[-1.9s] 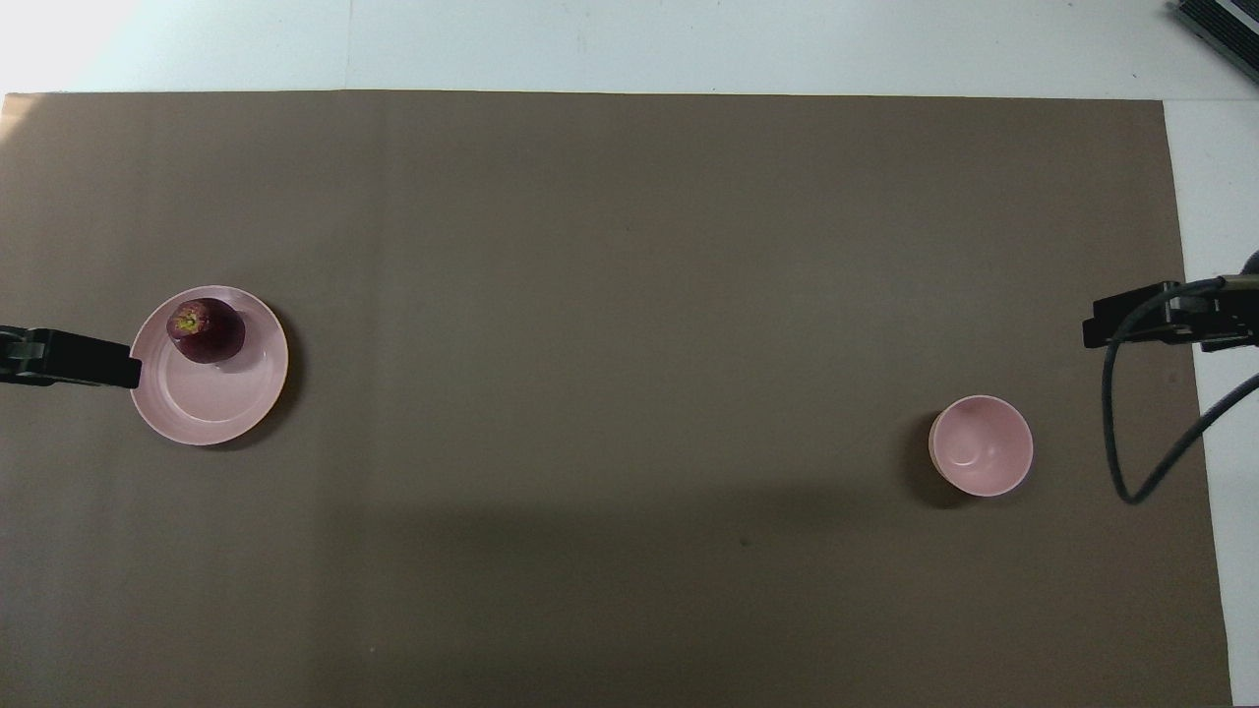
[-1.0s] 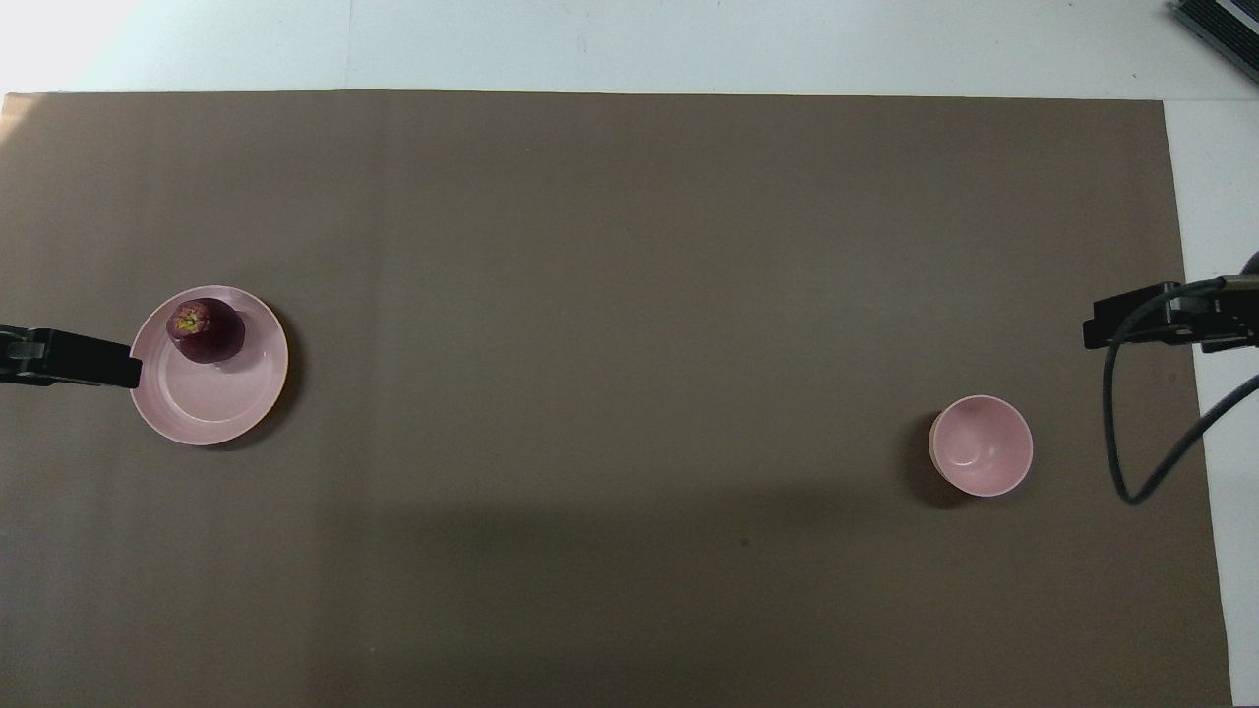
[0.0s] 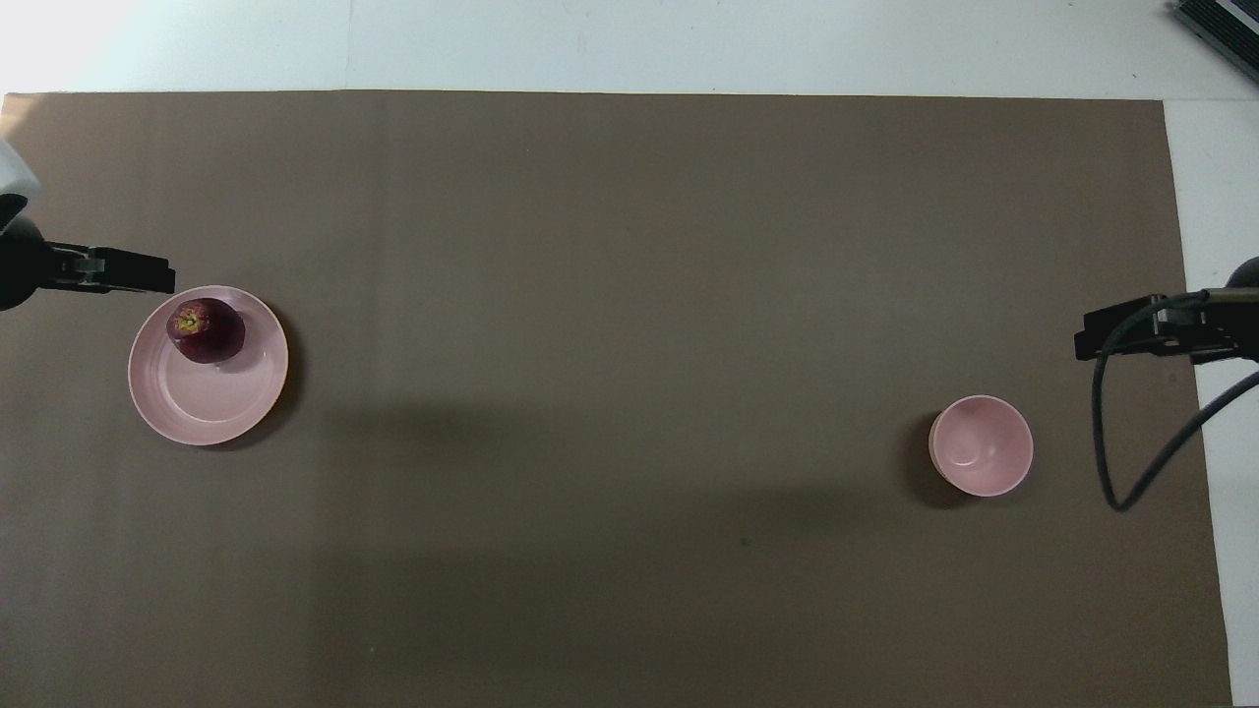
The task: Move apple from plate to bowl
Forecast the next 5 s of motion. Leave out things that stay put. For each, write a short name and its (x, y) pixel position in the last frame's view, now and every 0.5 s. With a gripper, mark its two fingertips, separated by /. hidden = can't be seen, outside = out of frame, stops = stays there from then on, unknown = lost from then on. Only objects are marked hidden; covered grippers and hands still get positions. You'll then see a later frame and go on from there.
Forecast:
dark red apple: (205, 328) (205, 328) (205, 328) (206, 328) (208, 322) (196, 279) (205, 258) (246, 278) (333, 308) (416, 340) (476, 374)
robot's left gripper: (165, 279)/(65, 275) (199, 288)/(119, 292) (233, 318)/(161, 323) (238, 326)/(167, 331) (233, 320)/(180, 324) (215, 277)/(162, 283) (215, 242)/(166, 257) (259, 268)/(219, 287) (370, 300)/(330, 313) (446, 339)/(405, 346) (501, 372)/(457, 374)
robot's right gripper: (1191, 350)/(1083, 347) (1114, 354)/(1016, 341) (1051, 376)/(962, 355) (972, 408)/(890, 370) (895, 429)/(823, 372) (795, 425)/(733, 359) (693, 405)/(652, 323) (619, 379)/(604, 286) (569, 389)/(555, 293) (524, 399)/(515, 299) (486, 423)/(477, 322)

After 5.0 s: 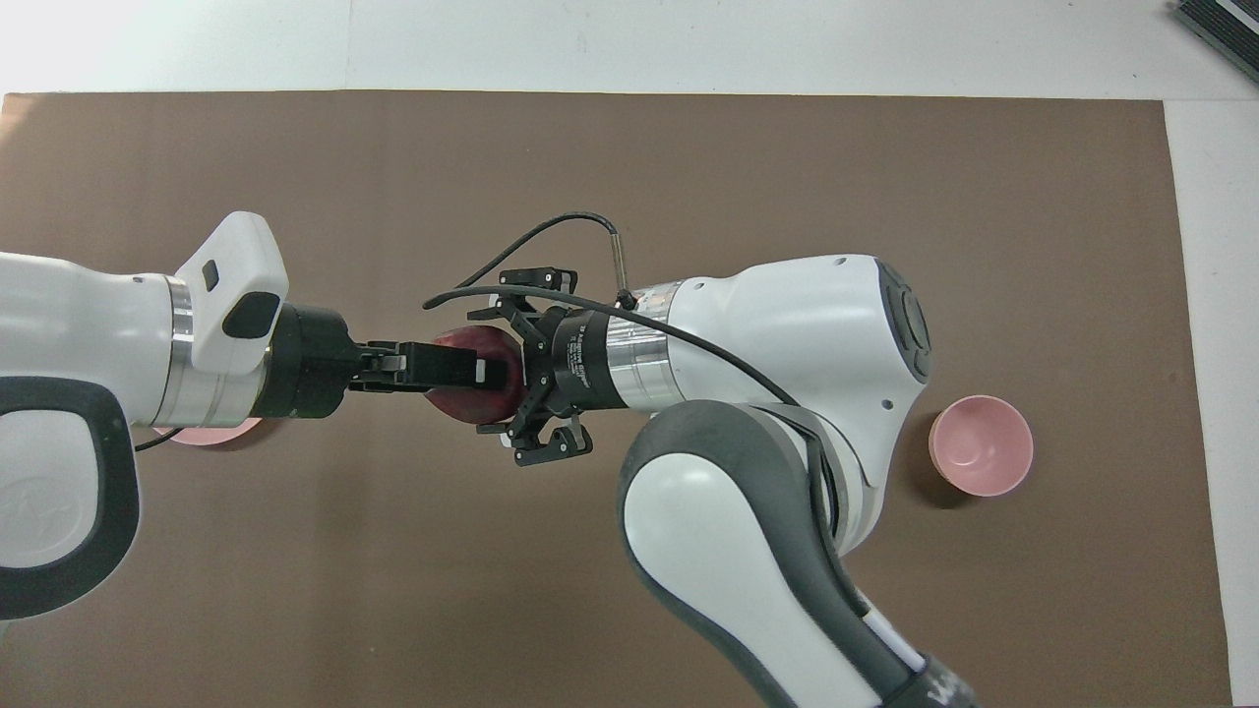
dark red apple: (476, 374) (482, 372) (512, 348) (595, 295) (732, 301) (870, 308) (1008, 326) (1060, 375) (1011, 430) (989, 444) (972, 441)
robot's left gripper: (500, 372)/(456, 373) (506, 375)/(461, 376) (480, 376)/(398, 382) (310, 357)/(202, 358) (193, 340)/(74, 342) (147, 341)/(30, 337) (147, 363)/(31, 360) (156, 350)/(42, 348) (146, 347)/(30, 346) stops
robot's right gripper: (487, 423)/(478, 321) (478, 424)/(470, 339) (484, 413)/(477, 334) (605, 337)/(594, 260) (719, 337)/(678, 275) (893, 309)/(828, 278) (1049, 304)/(972, 302) (1083, 359)/(1012, 361) (1027, 416)/(966, 417) (1003, 441)/(948, 441) (1005, 438)/(938, 438)

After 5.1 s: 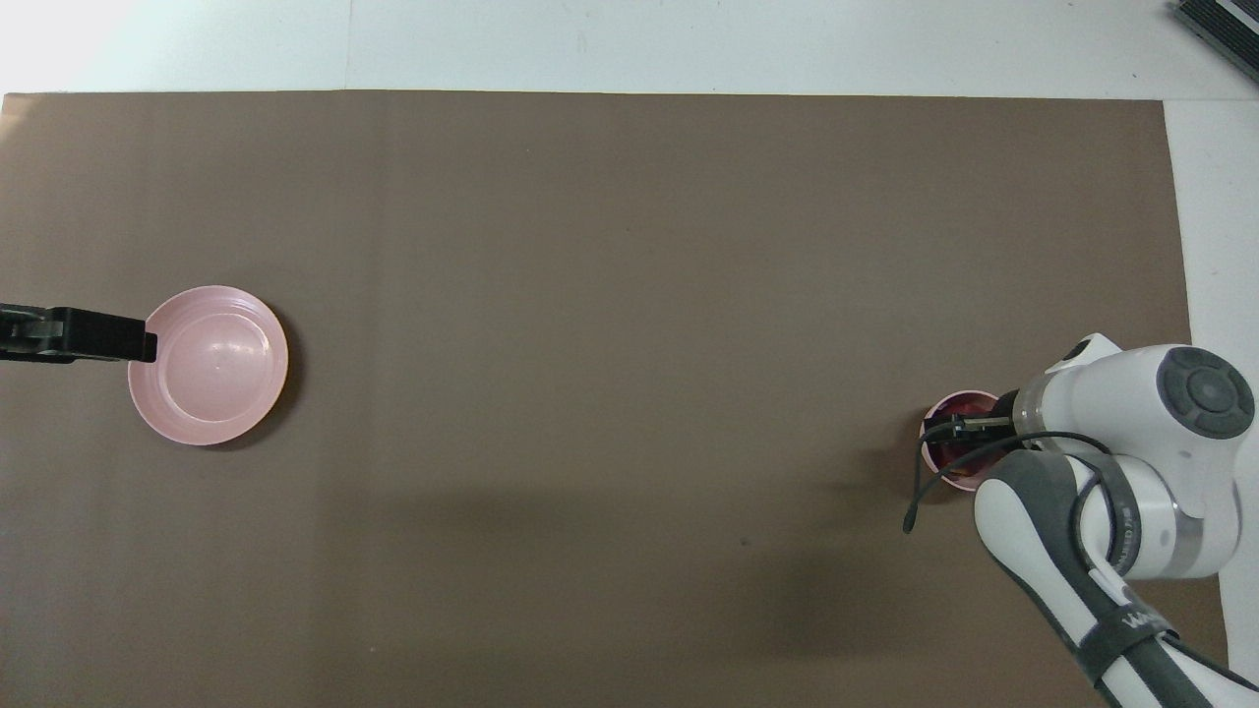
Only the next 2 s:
robot's right gripper: (1004, 432)/(934, 432) (1067, 376)/(984, 375) (1191, 350)/(1088, 340) (1221, 345)/(1110, 336) (1210, 339)/(1099, 331)

